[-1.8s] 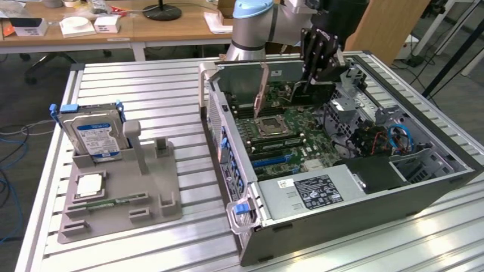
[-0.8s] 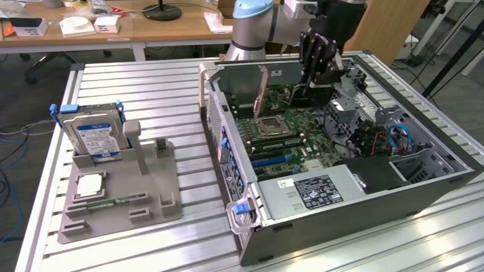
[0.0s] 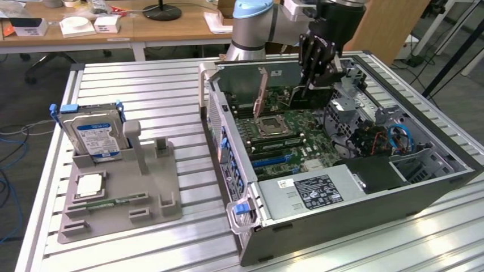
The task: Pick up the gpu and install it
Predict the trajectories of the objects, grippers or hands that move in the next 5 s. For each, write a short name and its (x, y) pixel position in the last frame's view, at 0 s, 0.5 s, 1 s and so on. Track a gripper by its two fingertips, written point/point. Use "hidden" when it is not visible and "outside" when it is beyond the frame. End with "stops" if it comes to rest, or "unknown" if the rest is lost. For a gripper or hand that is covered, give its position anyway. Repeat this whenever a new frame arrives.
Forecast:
graphics card with metal bracket: (293, 96) (292, 97) (292, 97) (292, 98) (291, 100) (291, 103) (291, 106) (291, 108) (291, 111) (291, 115) (291, 118)
black two-finger gripper: (310, 89)/(309, 85) (310, 90)/(308, 86) (310, 91)/(308, 87) (309, 92)/(308, 87) (309, 94)/(307, 89) (309, 96)/(307, 92) (308, 99)/(307, 94) (308, 102)/(306, 98) (308, 105)/(306, 101) (308, 109)/(307, 104) (308, 112)/(307, 107)

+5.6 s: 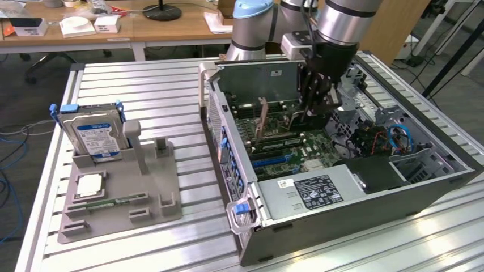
graphics card with metal bracket: (291, 122) (292, 124) (292, 126) (291, 128) (291, 128) (290, 128) (288, 130) (286, 131) (284, 134) (281, 136) (278, 139)
black two-finger gripper: (309, 116)/(307, 111) (309, 119)/(307, 114) (308, 121)/(307, 117) (308, 122)/(306, 118) (308, 122)/(306, 118) (307, 123)/(305, 118) (305, 124)/(304, 120) (303, 126)/(301, 121) (300, 129)/(299, 124) (297, 132)/(296, 127) (295, 135)/(293, 130)

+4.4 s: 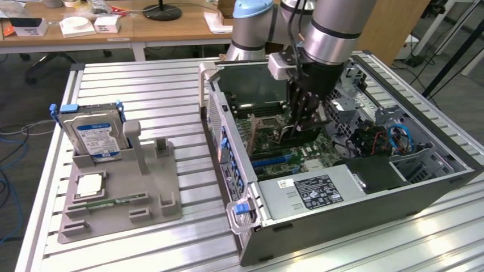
graphics card with metal bracket: (281, 136) (279, 138) (277, 141) (274, 143) (272, 145) (271, 146) (269, 148) (268, 149) stops
black two-finger gripper: (298, 131)/(296, 127) (295, 134)/(294, 130) (293, 137)/(291, 132) (290, 139)/(289, 135) (288, 141)/(287, 137) (286, 143)/(285, 138) (285, 145)/(283, 140) (284, 146)/(282, 141) stops

